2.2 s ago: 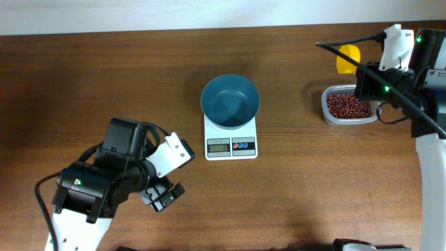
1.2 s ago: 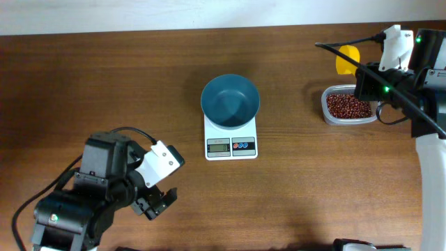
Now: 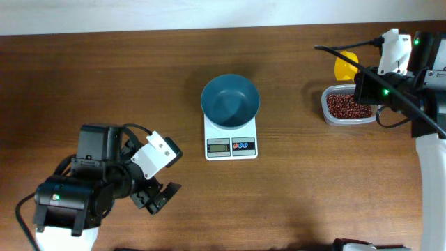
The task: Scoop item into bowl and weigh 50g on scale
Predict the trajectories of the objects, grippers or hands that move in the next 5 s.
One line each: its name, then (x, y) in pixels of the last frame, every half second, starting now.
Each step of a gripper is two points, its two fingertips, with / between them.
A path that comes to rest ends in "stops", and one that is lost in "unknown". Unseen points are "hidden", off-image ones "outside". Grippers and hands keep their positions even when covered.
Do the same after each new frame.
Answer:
yellow measuring scoop: (348, 67) (348, 67) (348, 67) (348, 67) (348, 66) (348, 66) (348, 66) (364, 85) (369, 94) (369, 99) (370, 105)
robot's left gripper: (154, 155)/(179, 187) (150, 155)/(173, 187) (165, 149)/(177, 186) (147, 129)/(165, 165) (147, 130)/(165, 165) (148, 127)/(166, 162) stops
robot's right gripper: (356, 78)/(356, 78) (356, 78)/(356, 78) (356, 78)/(356, 78) (356, 79)/(356, 79) (356, 77)/(357, 77) (357, 77)/(357, 77) (357, 77)/(357, 77) (371, 96)/(371, 96) (373, 99)/(373, 99) stops

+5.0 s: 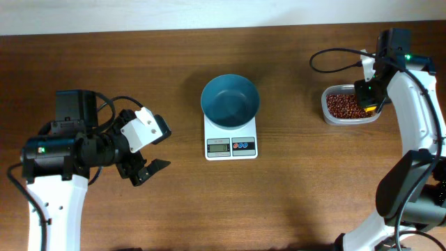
yellow measuring scoop: (370, 105) (368, 106) (368, 106) hidden hidden (358, 107) stops
robot's right gripper: (374, 99)/(374, 99) (373, 100)/(373, 100) (371, 103)/(371, 103) (359, 111)/(359, 111) (365, 114)/(365, 114) (361, 112)/(361, 112) (364, 115)/(364, 115) (370, 118)/(370, 118) (368, 118)/(368, 118) (365, 116)/(365, 117) (362, 117)/(362, 117)

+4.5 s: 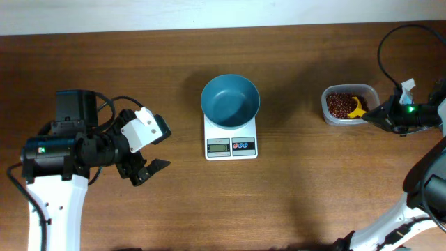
yellow measuring scoop: (355, 108) (356, 109) (357, 109) (356, 108) (355, 107) (358, 104) (361, 103) (359, 102) (358, 98) (352, 95) (321, 91)
robot's right gripper: (365, 116)/(365, 117) (362, 117)/(362, 117) (368, 117)/(368, 118) (370, 113)/(370, 114) (369, 115)/(369, 115) (374, 114)/(374, 114) (379, 115)/(379, 115) (377, 114)/(377, 114) (377, 111)/(377, 112) (372, 109)/(371, 109) (340, 103)/(340, 103)

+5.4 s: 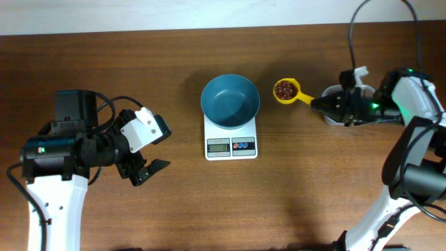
yellow measuring scoop: (290, 93) (257, 98) (241, 93) (243, 90) (243, 88) (241, 89) (243, 94) (245, 95) (245, 91) (242, 90) (239, 94)
robot's right gripper: (311, 102)/(311, 103) (281, 106)/(281, 106) (264, 100)/(264, 100) (265, 97)/(265, 97) (260, 95)/(260, 95) (258, 92)/(258, 92) (259, 97)/(260, 96) (262, 99)/(262, 99) (260, 92)/(260, 92) stops

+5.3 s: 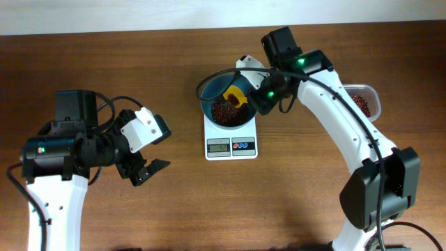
yellow measuring scoop: (236, 97) (238, 97) (238, 93) (239, 95) (240, 95) (240, 91) (240, 91) (240, 90) (241, 89) stops
robot's right gripper: (252, 100)/(252, 100) (253, 100)/(253, 100) (253, 97)/(253, 97) (254, 98)/(254, 98) (255, 97)/(255, 97) (256, 96)/(256, 96) (256, 96)/(256, 96) (255, 96)/(255, 95) (255, 94)/(256, 94) (263, 90)/(263, 90) (261, 91)/(261, 91)

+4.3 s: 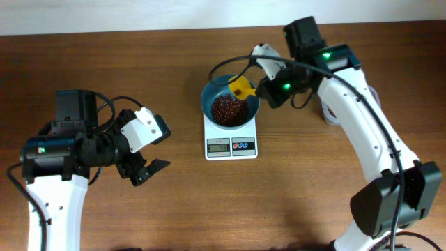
yellow measuring scoop: (242, 88) (243, 87) (243, 86) (242, 83) (245, 83) (245, 83) (244, 82) (242, 80) (242, 81) (241, 82) (247, 75)

